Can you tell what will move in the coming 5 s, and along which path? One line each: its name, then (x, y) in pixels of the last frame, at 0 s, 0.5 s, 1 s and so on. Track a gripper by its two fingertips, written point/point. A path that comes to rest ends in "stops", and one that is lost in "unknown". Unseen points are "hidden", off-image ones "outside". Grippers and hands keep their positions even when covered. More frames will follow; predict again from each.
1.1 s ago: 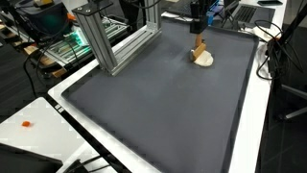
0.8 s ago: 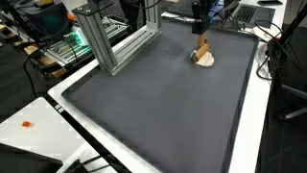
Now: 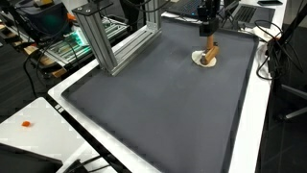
wooden dough roller: (210, 49) (213, 49) (215, 48) (220, 46) (216, 37) (207, 26) (192, 20) (176, 16) (161, 14) (154, 12) (150, 10)
robot gripper: (206, 35)/(213, 30) (209, 34)/(216, 29) (211, 33)/(219, 28) (216, 30)/(224, 25) (213, 17)/(221, 13) outside outside outside outside outside outside

